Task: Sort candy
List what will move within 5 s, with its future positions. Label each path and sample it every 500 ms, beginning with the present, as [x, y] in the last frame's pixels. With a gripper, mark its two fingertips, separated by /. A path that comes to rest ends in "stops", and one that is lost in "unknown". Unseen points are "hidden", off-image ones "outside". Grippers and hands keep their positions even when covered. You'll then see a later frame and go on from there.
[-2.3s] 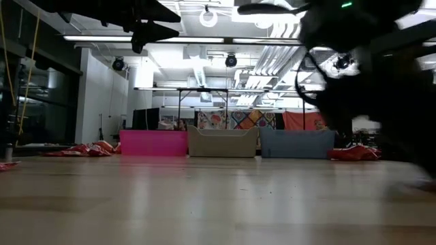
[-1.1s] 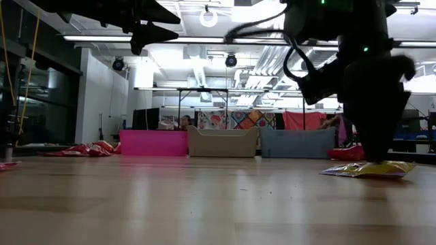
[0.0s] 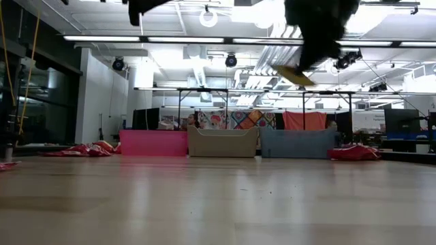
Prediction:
yellow candy packet: [293, 75] [238, 20] [222, 61] [223, 87] [224, 112] [225, 137] stops
robot's left gripper: outside outside outside outside [173, 2]/outside [173, 6]/outside [173, 7]/outside [149, 49]/[157, 44] [113, 100]/[123, 100] [107, 125]/[117, 125] [102, 141]/[112, 140]
robot's right gripper: [296, 75]/[296, 75] [242, 26]/[242, 26] [228, 66]/[228, 66] [226, 122]/[230, 123] [223, 80]/[230, 86] [238, 7]/[239, 25] outside/[236, 17] [236, 3]/[237, 22] [236, 5]/[237, 24] [237, 10]/[238, 29] [240, 23]/[242, 41]

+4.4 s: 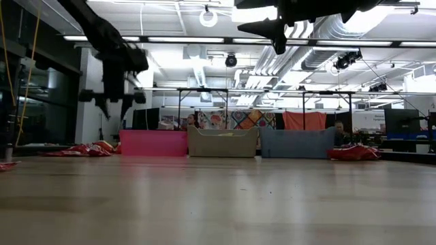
yellow candy packet: [106, 146] [106, 146] [106, 146] [107, 146] [113, 137] [138, 94] [189, 35] [182, 20] [201, 53] [212, 127] hidden
robot's left gripper: [108, 121]/[118, 121] [104, 138]/[113, 137] [99, 140]/[109, 139] [97, 145]/[107, 145] [108, 141]/[109, 141] [139, 90]/[139, 90] [189, 19]/[189, 19] [178, 13]/[178, 13] [205, 56]/[205, 56] [209, 101]/[212, 101] [208, 56]/[213, 47]
robot's right gripper: [237, 9]/[238, 28] [239, 20]/[241, 38] [241, 27]/[244, 44] [243, 30]/[245, 48] [243, 30]/[245, 48] [239, 24]/[241, 41] [236, 15]/[239, 31] [235, 3]/[236, 19] outside/[236, 11] outside/[239, 12] outside/[240, 11]

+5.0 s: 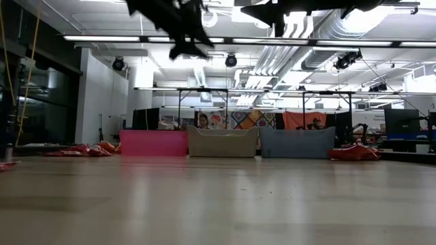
red candy packet: hidden hidden hidden hidden hidden hidden hidden hidden [249, 44] [237, 36] [258, 69]
robot's left gripper: [208, 56]/[213, 47] [198, 11]/outside [179, 14]/outside [179, 17]/[178, 2] [177, 30]/[177, 18] [176, 31]/[177, 19] [175, 35]/[176, 24] [173, 31]/[176, 21] [172, 25]/[174, 14] stops
robot's right gripper: outside/[240, 11] outside/[240, 11] outside/[239, 7] outside/[285, 25] outside outside outside outside [263, 54]/[263, 54] [230, 9]/[230, 9] [257, 73]/[257, 73]

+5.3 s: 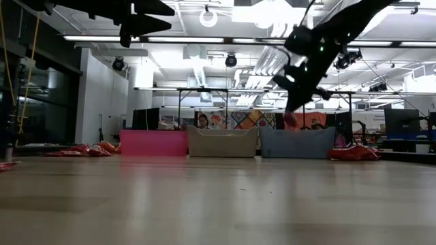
red candy packet: [290, 120] [294, 145] [296, 149] stops
robot's left gripper: [172, 26]/[174, 14] [172, 26]/[174, 15] [171, 27]/[174, 16] [171, 28]/[174, 18] [171, 29]/[174, 19] [171, 29]/[174, 19] [171, 29]/[174, 19] [170, 30]/[174, 20] [170, 33]/[173, 23] stops
robot's right gripper: [286, 113]/[287, 113] [284, 119]/[296, 122] [330, 115]/[347, 116] [311, 102]/[323, 104] [346, 110]/[350, 109] [359, 143]/[359, 138] [362, 150]/[362, 144] [361, 143]/[361, 143] [350, 135]/[352, 134] [353, 146]/[358, 142] [360, 153]/[362, 151]

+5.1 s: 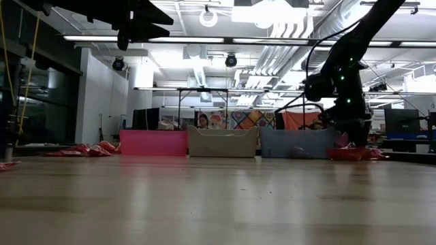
red candy packet: [363, 153] [328, 105] [301, 98] [306, 123] [310, 148] [311, 153] stops
red candy packet: [96, 150] [96, 150] [96, 150] [96, 150] [96, 150] [96, 150] [96, 150] [96, 150] [96, 150] [96, 150] [106, 130]
robot's left gripper: [170, 33]/[173, 23] [169, 35]/[172, 26] [169, 35]/[172, 26] [169, 35]/[172, 26] [169, 34]/[173, 25] [170, 32]/[173, 21] [165, 34]/[169, 24] [82, 107]/[91, 108] [93, 134]/[100, 136] [91, 148]/[98, 151] [96, 146]/[97, 146]
robot's right gripper: [362, 150]/[362, 150] [329, 103]/[329, 103] [303, 96]/[303, 96] [300, 95]/[303, 96] [271, 50]/[275, 65] outside/[242, 6] outside/[241, 13] [241, 10]/[243, 25] [240, 17]/[243, 32] [238, 23]/[242, 38] [238, 23]/[242, 38]

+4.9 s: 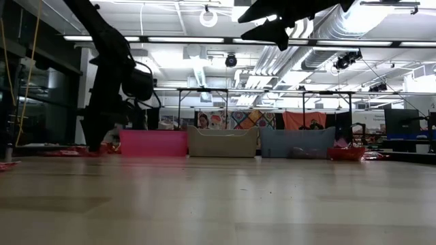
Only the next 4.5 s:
red candy packet: [95, 150] [147, 50] [183, 10] [203, 8] [210, 10] [213, 13] [220, 14] [248, 31] [286, 72] [293, 108]
robot's left gripper: [91, 151]/[93, 151] [143, 72]/[143, 72] [179, 15]/[179, 15] [202, 8]/[202, 8] [207, 10]/[207, 10] [214, 18]/[214, 18] [213, 21]/[213, 16] [165, 45]/[165, 36] [156, 48]/[159, 37] [158, 43]/[161, 32]
robot's right gripper: [238, 23]/[242, 38] [233, 2]/[235, 19] outside/[232, 1] outside/[227, 7] [214, 2]/[216, 17] [214, 5]/[215, 14] [216, 12]/[216, 13] [249, 27]/[249, 27] [288, 68]/[288, 68] [294, 109]/[294, 109]

